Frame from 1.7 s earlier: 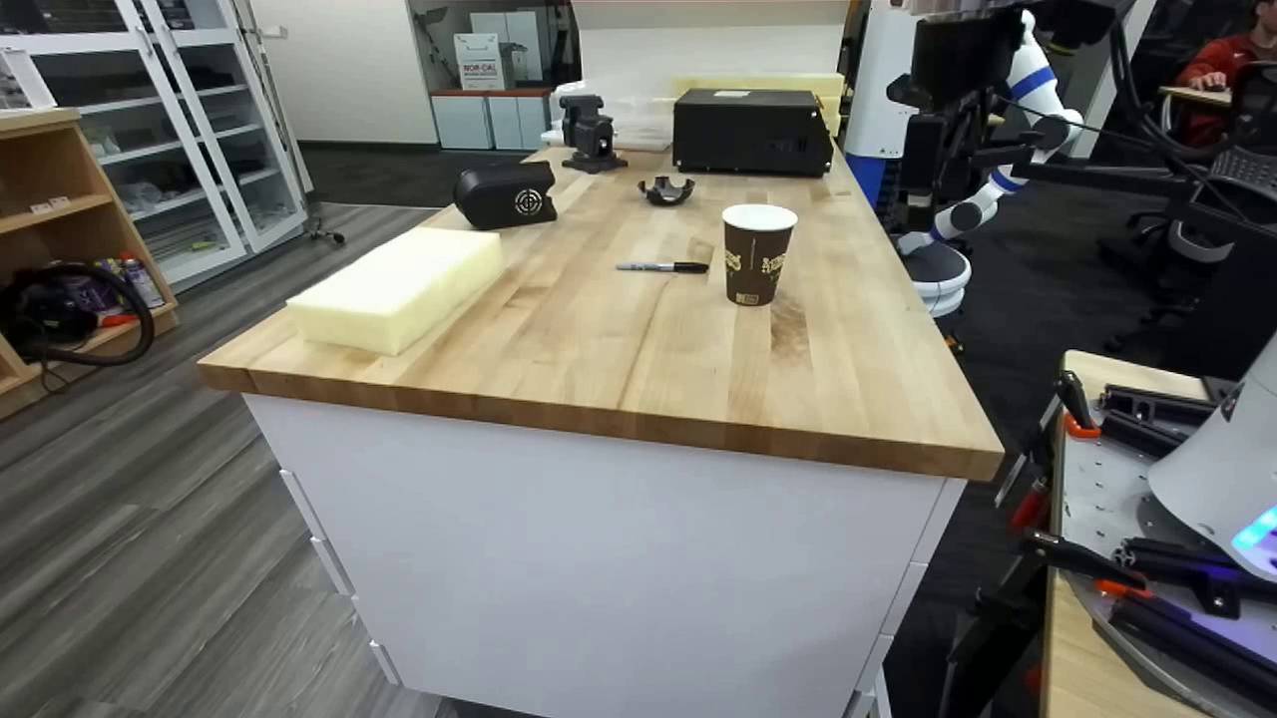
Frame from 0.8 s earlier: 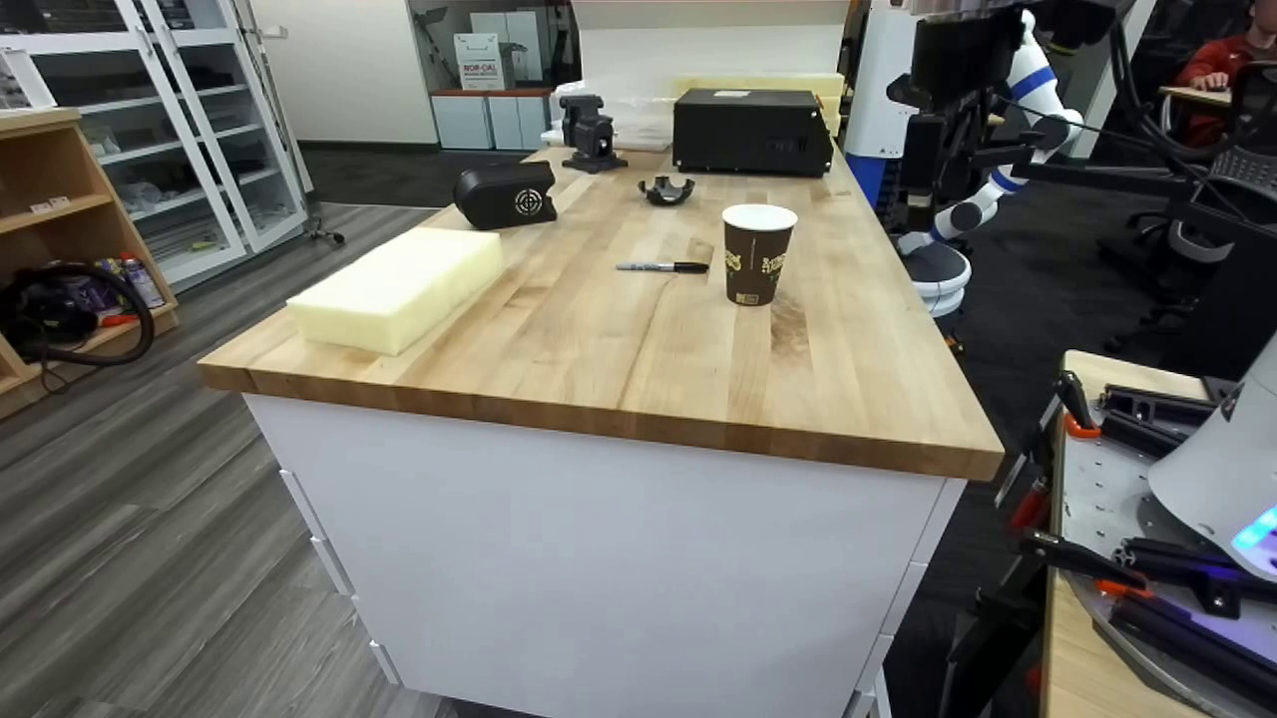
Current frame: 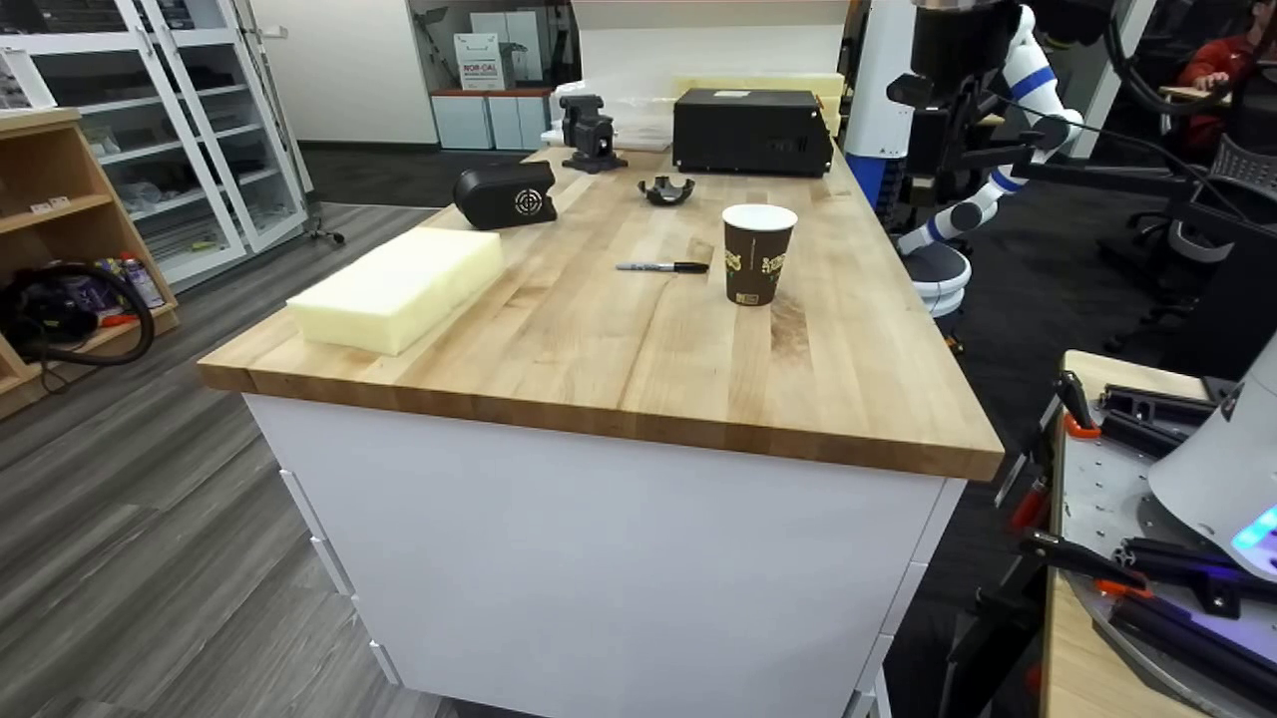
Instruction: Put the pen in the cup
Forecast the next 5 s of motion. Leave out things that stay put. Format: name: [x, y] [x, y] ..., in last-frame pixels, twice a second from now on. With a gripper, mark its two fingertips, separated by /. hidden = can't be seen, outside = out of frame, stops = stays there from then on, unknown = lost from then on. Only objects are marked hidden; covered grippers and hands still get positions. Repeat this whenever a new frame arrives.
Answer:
gripper: [945, 161]/[921, 203] [896, 99]/[888, 145] [810, 88]/[814, 129] [758, 115]/[761, 151] [730, 129]/[733, 160] [716, 162]/[724, 194] [694, 190]/[700, 218] [688, 205]/[691, 230] [687, 227]/[689, 250] [686, 245]/[689, 268] [687, 258]/[690, 278]

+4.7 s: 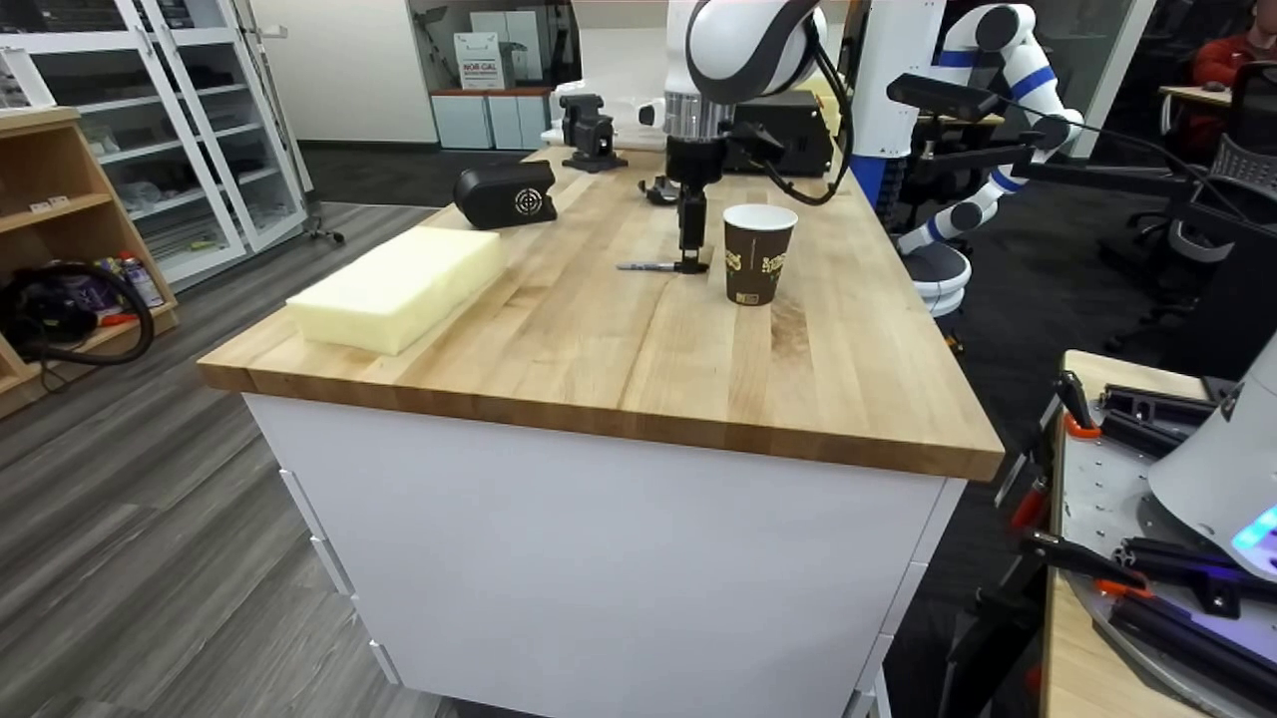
grey marker pen with black cap: [664, 267] [664, 267] [663, 265] [661, 263] [645, 247] [630, 221] [617, 185] [648, 178] [664, 172] [710, 196] [712, 196]
gripper: [687, 249]/[690, 272] [687, 262]/[689, 279] [685, 266]/[686, 271] [682, 265]/[683, 269] [666, 249]/[666, 253] [653, 222]/[654, 227] [642, 187]/[643, 193] [675, 175]/[676, 180] [693, 166]/[695, 171] [736, 189]/[738, 194] [737, 187]/[740, 193]

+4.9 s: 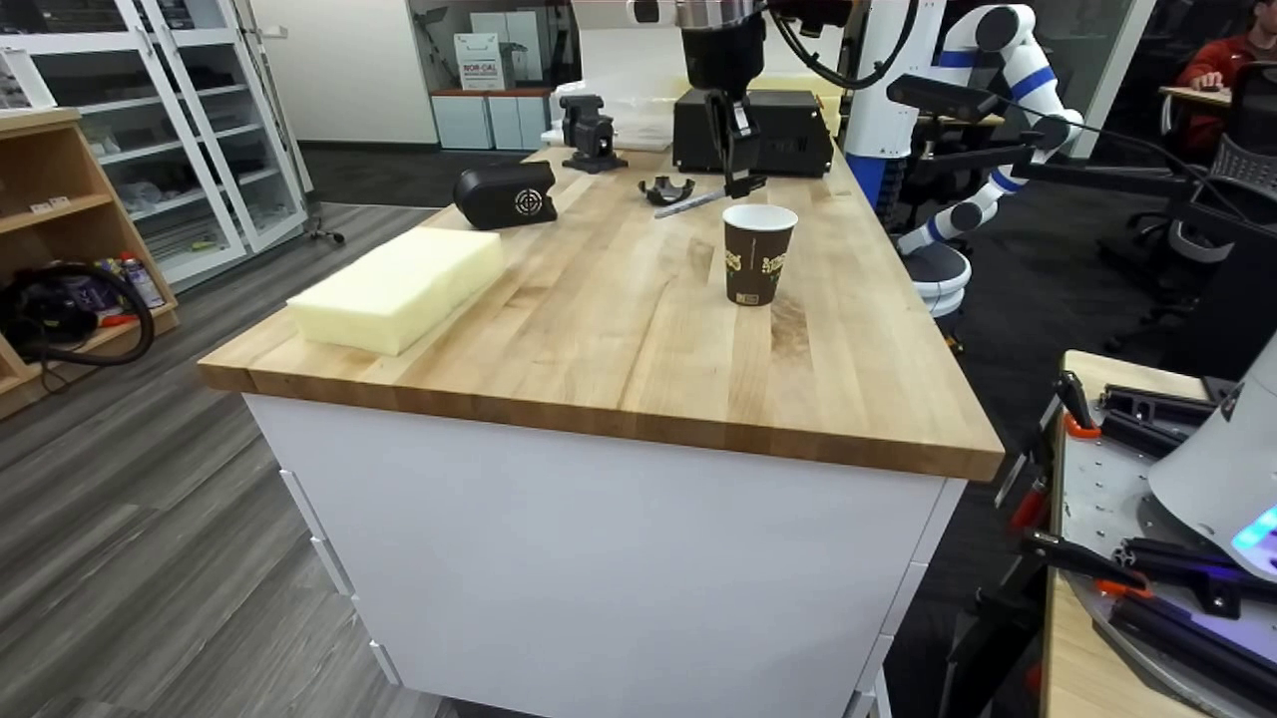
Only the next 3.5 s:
grey marker pen with black cap: [710, 197] [725, 184] [757, 179] [791, 174] [810, 173] [795, 203] [772, 238] [768, 245]
gripper: [735, 188]/[738, 194] [755, 174]/[758, 180] [803, 164]/[806, 171] [825, 161]/[828, 167] [833, 159]/[836, 165] [839, 158]/[844, 167] [831, 139]/[847, 170] [823, 82]/[837, 133]

